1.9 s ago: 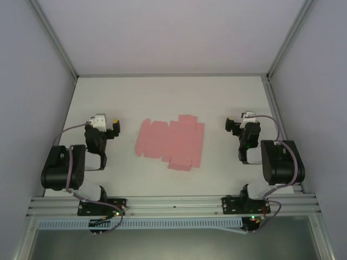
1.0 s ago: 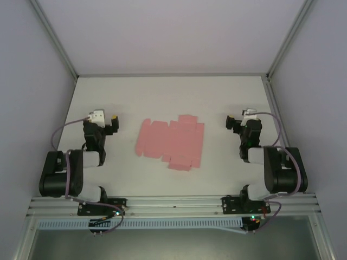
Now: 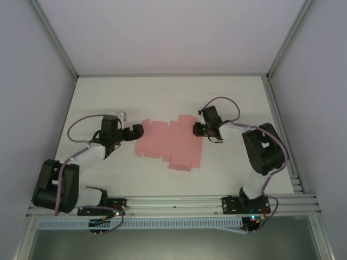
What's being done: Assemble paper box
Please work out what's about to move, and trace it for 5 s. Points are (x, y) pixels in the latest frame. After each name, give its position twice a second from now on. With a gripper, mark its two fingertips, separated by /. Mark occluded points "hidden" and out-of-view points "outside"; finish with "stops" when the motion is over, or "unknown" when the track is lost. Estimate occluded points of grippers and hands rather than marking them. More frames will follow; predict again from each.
pink paper box: (171, 142) (173, 144) (175, 144) (171, 123) (171, 117) (171, 113) (172, 132) (173, 141) (172, 140) (171, 140) (169, 136)
robot's left gripper: (125, 130)/(141, 127) (138, 136)/(149, 133) (150, 133)/(150, 133) (149, 112)/(149, 112) (147, 108)/(147, 108) (143, 108)/(143, 108) (122, 124)/(139, 120) (130, 104)/(147, 102) (144, 106)/(161, 108) (152, 108)/(168, 113) (153, 107)/(171, 110)
robot's right gripper: (194, 129)/(197, 129) (194, 128)/(196, 128) (193, 128)/(197, 128) (199, 109)/(209, 109) (198, 118)/(203, 117) (198, 119)/(199, 119) (196, 127)/(196, 127) (191, 124)/(191, 124) (190, 121)/(190, 121) (189, 121)/(189, 121) (189, 124)/(189, 124)

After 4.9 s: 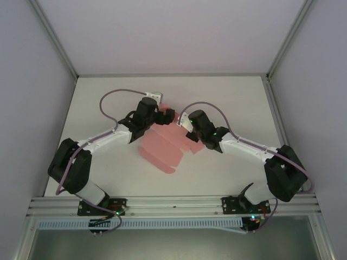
pink paper box: (170, 139) (166, 127) (165, 127) (165, 127) (166, 128) (171, 133) (177, 140) (179, 136) (179, 138) (180, 139) (180, 141)
robot's left gripper: (153, 107)/(171, 110) (133, 110)/(152, 109) (118, 115)/(135, 110) (136, 111)/(149, 111) (143, 112)/(159, 115) (136, 119)/(154, 120) (120, 120)/(138, 117) (128, 114)/(143, 111) (151, 117)/(159, 121) (162, 123)/(169, 128) (134, 116)/(150, 118)
robot's right gripper: (189, 124)/(189, 124) (191, 117)/(191, 117) (189, 117)/(189, 117) (188, 118)/(188, 118) (188, 121)/(188, 121) (191, 116)/(191, 116) (186, 120)/(186, 119) (185, 117)/(185, 117) (184, 118)/(184, 118) (187, 120)/(187, 120) (186, 121)/(186, 121)

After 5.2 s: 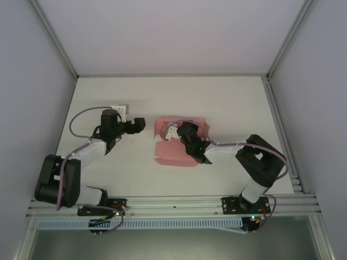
pink paper box: (179, 141) (181, 141) (183, 141) (180, 142) (179, 142) (179, 142) (179, 142) (179, 142) (172, 136) (170, 133) (168, 137)
robot's left gripper: (128, 119)/(143, 119) (157, 127)/(165, 132) (164, 131)/(171, 135) (167, 128)/(170, 129) (166, 125)/(167, 125) (159, 125)/(165, 127) (161, 122)/(169, 124) (167, 125)/(167, 125) (157, 117)/(157, 117) (149, 114)/(150, 114) (148, 116)/(148, 116)
robot's right gripper: (186, 121)/(186, 121) (186, 121)/(186, 121) (187, 124)/(187, 124) (187, 126)/(187, 126) (185, 125)/(185, 125) (184, 125)/(184, 125) (186, 128)/(186, 127) (186, 127)/(186, 127) (186, 117)/(202, 102) (195, 100)/(214, 91) (182, 119)/(194, 108)

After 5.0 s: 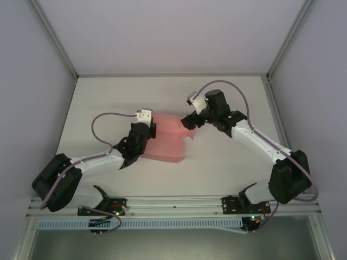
pink paper box: (168, 137) (169, 137) (170, 138) (171, 135) (170, 133) (172, 129) (169, 128) (166, 130) (167, 130) (169, 133) (166, 136)
robot's left gripper: (148, 116)/(148, 116) (150, 113)/(150, 113) (152, 117)/(152, 117) (153, 116)/(153, 116) (151, 112)/(151, 112) (152, 109)/(152, 109) (153, 112)/(153, 112) stops
robot's right gripper: (182, 119)/(194, 108) (186, 121)/(195, 109) (185, 121)/(190, 109) (188, 116)/(189, 112) (185, 113)/(185, 113) (183, 107)/(189, 102) (202, 116)/(215, 112) (188, 116)/(197, 111) (188, 114)/(200, 108) (206, 111)/(218, 108) (188, 127)/(192, 118)

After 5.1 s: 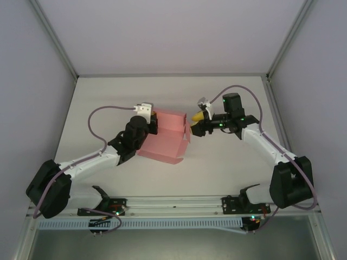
pink paper box: (165, 136) (162, 132) (160, 127) (157, 124) (154, 120) (155, 120) (155, 124) (155, 127) (157, 129) (160, 128) (163, 124)
robot's left gripper: (153, 112)/(153, 112) (150, 112)/(150, 112) (137, 107)/(138, 107) (135, 104)/(135, 104) (130, 104)/(130, 104) (127, 105)/(127, 105) (128, 107)/(128, 107) (134, 108)/(134, 108) (138, 109)/(138, 109) stops
robot's right gripper: (187, 128)/(191, 119) (180, 130)/(186, 122) (188, 121)/(199, 120) (178, 117)/(181, 118) (181, 119)/(181, 119) (175, 115)/(175, 117) (201, 108)/(213, 109) (176, 120)/(183, 113) (172, 122)/(177, 113) (168, 120)/(174, 113) (172, 106)/(173, 106)

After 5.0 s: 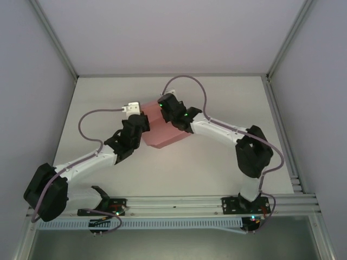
pink paper box: (163, 124) (163, 122) (159, 127) (157, 135) (160, 140) (164, 144) (165, 142) (160, 134) (168, 131) (171, 131) (171, 131)
robot's left gripper: (139, 112)/(139, 112) (140, 112)/(140, 112) (137, 111)/(137, 111) (157, 115)/(158, 115) (178, 137)/(178, 137) (183, 121)/(181, 140) (125, 86)/(148, 92) (110, 120)/(130, 117) (110, 120)/(130, 115) (131, 117)/(148, 122) (146, 112)/(157, 122)
robot's right gripper: (172, 106)/(173, 106) (176, 104)/(178, 103) (166, 113)/(184, 104) (201, 103)/(220, 104) (211, 117)/(230, 119) (207, 121)/(226, 121) (174, 129)/(187, 120) (173, 133)/(175, 132) (185, 135)/(186, 134) (180, 125)/(198, 121) (185, 118)/(194, 107)

